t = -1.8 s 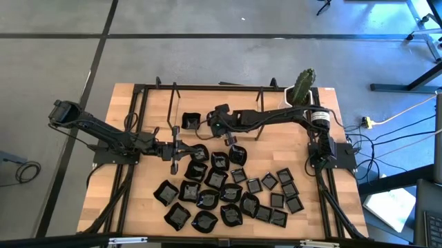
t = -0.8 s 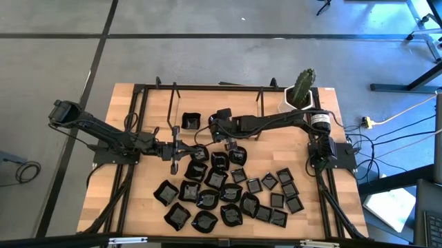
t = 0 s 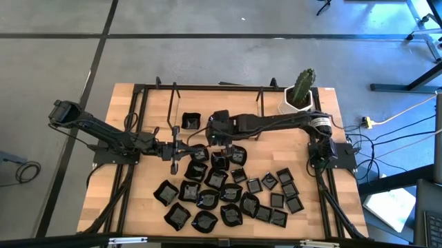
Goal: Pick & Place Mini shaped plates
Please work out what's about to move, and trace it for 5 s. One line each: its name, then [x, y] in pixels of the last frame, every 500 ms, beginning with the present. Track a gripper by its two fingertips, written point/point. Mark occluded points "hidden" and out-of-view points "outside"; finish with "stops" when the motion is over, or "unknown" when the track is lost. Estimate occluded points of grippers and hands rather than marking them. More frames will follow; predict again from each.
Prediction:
robot's left gripper: [198, 151]/[198, 151] [198, 151]/[198, 152] [198, 151]/[198, 151] [197, 142]/[197, 142] [177, 157]/[177, 157] [182, 168]/[182, 168] [200, 164]/[200, 164] [216, 162]/[216, 162] [209, 166]/[209, 166] [181, 188]/[181, 188] [183, 210]/[183, 210]
robot's right gripper: [218, 136]/[217, 130] [230, 142]/[230, 142] [263, 150]/[263, 149] [266, 152]/[266, 151] [267, 152]/[266, 152] [266, 153]/[266, 152] [266, 153]/[266, 152] [266, 153]/[266, 152] [265, 159]/[265, 158] [266, 162]/[266, 161] [266, 163]/[266, 162]

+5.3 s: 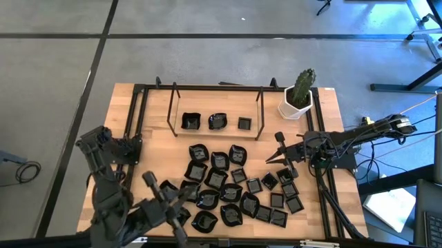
robot's left gripper: [195, 183]/[195, 183] [238, 147]/[238, 147] [197, 176]/[197, 176] [188, 203]/[189, 203] [191, 195]/[192, 202] [190, 196]/[191, 205] [189, 197]/[189, 205] [189, 198]/[189, 202] [188, 198]/[188, 199] [192, 157]/[192, 158] [195, 128]/[195, 128]

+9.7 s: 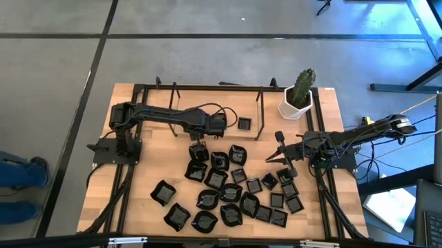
robot's left gripper: [195, 128]/[196, 133] [195, 128]/[195, 132] [188, 129]/[188, 132] [189, 123]/[189, 127] [189, 122]/[189, 126] [191, 124]/[191, 128] [193, 123]/[192, 127] [202, 123]/[203, 126] [203, 127]/[204, 130] stops

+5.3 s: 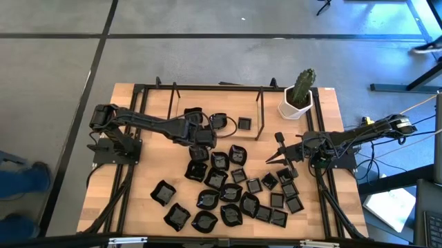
robot's left gripper: [202, 134]/[203, 138] [196, 128]/[196, 132] [196, 129]/[197, 132] [199, 128]/[199, 131] [202, 124]/[202, 128] [203, 127]/[203, 133] [195, 122]/[196, 130] [196, 120]/[197, 128] [197, 120]/[197, 126] [198, 124]/[198, 124] [195, 126]/[195, 126]

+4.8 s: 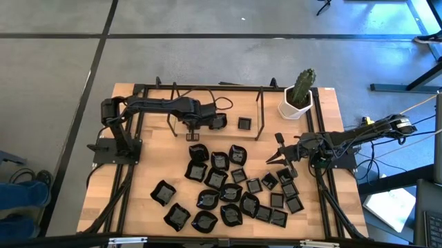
robot's left gripper: [195, 125]/[195, 125] [196, 128]/[196, 129] [196, 127]/[196, 131] [198, 123]/[197, 131] [201, 137]/[200, 145] [193, 132]/[194, 135] [179, 126]/[179, 126] [174, 135]/[174, 135] stops
robot's right gripper: [267, 164]/[266, 162] [267, 164]/[266, 162] [267, 164]/[266, 162] [267, 163]/[266, 162] [267, 163]/[266, 162] [265, 156]/[265, 155] [266, 163]/[266, 161] [264, 155]/[264, 153] [252, 158]/[252, 157] [241, 166]/[241, 163] [236, 166]/[236, 159]

